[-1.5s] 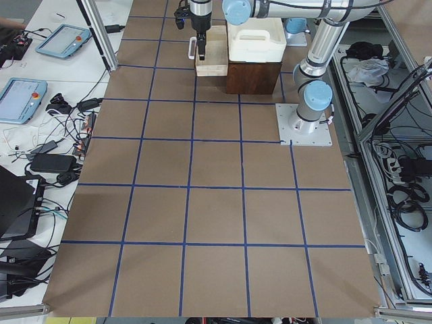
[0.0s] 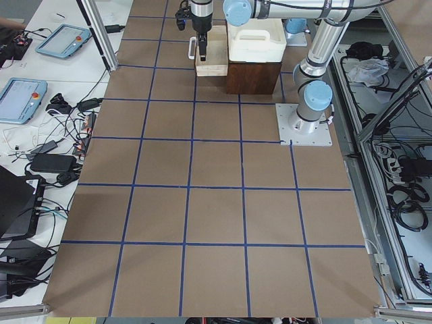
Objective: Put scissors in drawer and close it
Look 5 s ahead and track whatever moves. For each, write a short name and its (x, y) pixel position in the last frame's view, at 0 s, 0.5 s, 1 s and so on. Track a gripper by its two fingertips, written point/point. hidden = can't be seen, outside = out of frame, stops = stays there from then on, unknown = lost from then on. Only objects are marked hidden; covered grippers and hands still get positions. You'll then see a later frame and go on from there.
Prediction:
right gripper: outside outside outside outside outside (187, 11)/(200, 11) (186, 16)/(199, 16) (187, 18)/(197, 18) stops

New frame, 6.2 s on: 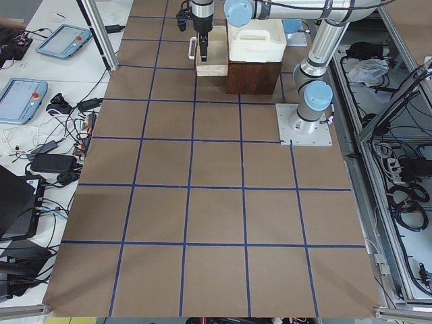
orange-handled scissors: hidden hidden hidden (209, 43) (210, 44) (211, 46) (211, 48) (212, 51) (212, 54) stops
right gripper: (198, 14)/(202, 14) (202, 24)/(205, 24) (205, 34)/(208, 34) (207, 42)/(211, 42) (208, 44)/(212, 44) (209, 45)/(212, 45) (208, 45)/(214, 45) (206, 44)/(217, 44) (204, 43)/(219, 43) (201, 26)/(218, 26) (199, 9)/(215, 9)

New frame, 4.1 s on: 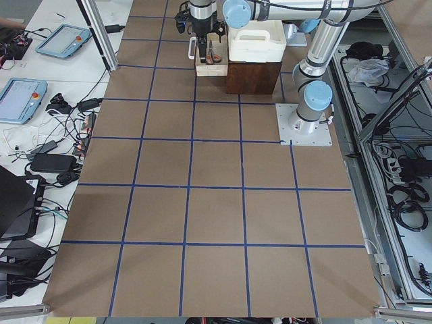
left gripper: (203, 63)/(203, 55) (202, 63)/(202, 55) (198, 63)/(198, 55) (190, 60)/(190, 53) (182, 58)/(183, 50) (180, 60)/(180, 53) (180, 65)/(181, 58) (183, 66)/(184, 58) (186, 67)/(186, 59) (189, 65)/(189, 58) (191, 64)/(191, 57)
right gripper: (203, 43)/(220, 43) (201, 21)/(217, 21) (199, 9)/(215, 9) outside outside outside outside outside outside outside outside

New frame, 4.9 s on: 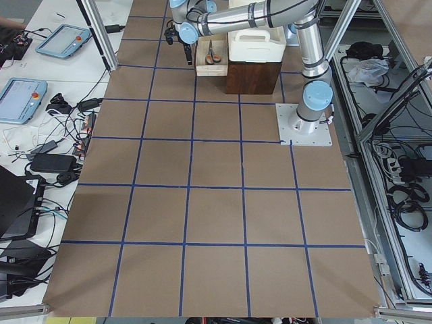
orange-handled scissors: (212, 55) (214, 55) (216, 55) (217, 55) (220, 55) (223, 55) (227, 55) hidden hidden hidden hidden
wooden drawer with white handle: (211, 51) (213, 51) (215, 51) (217, 51) (220, 51) (224, 51) (228, 51) (232, 51) (235, 51) stops
left gripper: (190, 64)/(190, 57) (192, 64)/(192, 57) (194, 64)/(194, 56) (197, 63)/(197, 55) (199, 62)/(199, 55) (203, 61)/(203, 54) (206, 60)/(206, 53) (210, 60)/(210, 53) (213, 60)/(213, 54) (215, 61)/(215, 54) (217, 62)/(217, 55)

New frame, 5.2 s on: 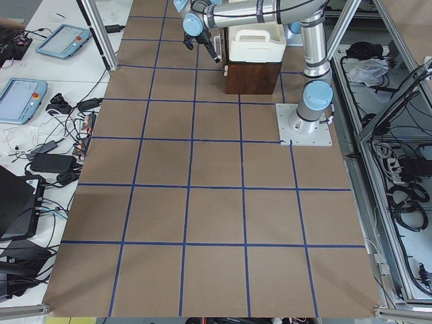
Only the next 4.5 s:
left gripper: (218, 62)/(217, 55) (220, 62)/(219, 55) (222, 61)/(221, 54) (223, 61)/(223, 54) (214, 60)/(213, 53) (204, 60)/(202, 53) (183, 59)/(183, 52) (181, 59)/(181, 52) (185, 59)/(185, 52) (193, 59)/(193, 51)

